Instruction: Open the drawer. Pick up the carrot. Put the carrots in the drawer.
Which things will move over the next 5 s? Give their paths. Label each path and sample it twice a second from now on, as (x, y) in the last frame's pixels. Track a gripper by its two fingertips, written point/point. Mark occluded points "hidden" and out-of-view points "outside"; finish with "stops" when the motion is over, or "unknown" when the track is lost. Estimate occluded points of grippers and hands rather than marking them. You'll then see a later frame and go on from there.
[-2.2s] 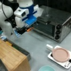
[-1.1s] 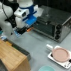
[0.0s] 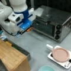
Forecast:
gripper: (22, 33)/(30, 27) (22, 36)/(30, 30) (23, 40)/(30, 34) (23, 39)/(30, 33) (21, 38)/(28, 33) (20, 39)/(27, 33) (19, 40)/(26, 34) (18, 41)/(25, 35) (17, 43)/(24, 37) (17, 46)/(24, 39) (18, 47)/(25, 40)

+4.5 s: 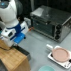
grey fabric drawer: (17, 50) (17, 50) (17, 50) (17, 50) (17, 50) (17, 50) (19, 50) (21, 48) (21, 48) (21, 48) (22, 47)
gripper: (17, 46)/(24, 39) (18, 47)/(25, 40) (18, 47)/(25, 40) (19, 47)/(25, 40) (19, 47)/(25, 40) (19, 47)/(25, 41) (21, 46)/(27, 39) (24, 44)/(30, 37) (24, 43)/(31, 37) (25, 43)/(32, 37) (26, 42)/(32, 36)

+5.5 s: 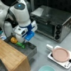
gripper: (26, 42)/(33, 36) (26, 42)/(32, 36) (26, 41)/(32, 35) (25, 41)/(32, 35) (27, 40)/(34, 34) (30, 43)/(37, 36) (32, 46)/(40, 39) (37, 53)/(44, 45) (40, 56)/(47, 48) (41, 61)/(49, 53) (40, 66)/(48, 57)

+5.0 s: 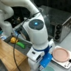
gripper: (40, 66)/(48, 57) (41, 69)/(49, 60) outside/(50, 63) outside/(49, 65) outside/(49, 66) outside/(51, 67) outside/(53, 68) outside/(54, 70) outside outside outside

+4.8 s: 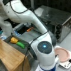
gripper: outside outside outside outside outside outside outside outside outside/(50, 69) (48, 67)/(51, 63) (48, 64)/(51, 60)

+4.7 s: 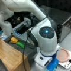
orange toy carrot: hidden hidden hidden hidden (45, 52) (44, 52) (41, 50) (38, 49) (37, 48) (36, 46) (35, 46)
gripper: (48, 66)/(51, 62) (48, 61)/(51, 58) (48, 58)/(51, 54) (48, 53)/(51, 50) (45, 52)/(46, 49) (43, 53)/(45, 49) (40, 51)/(40, 47) (39, 51)/(38, 47) (39, 50)/(36, 46) (38, 48)/(35, 45) (37, 48)/(34, 45)

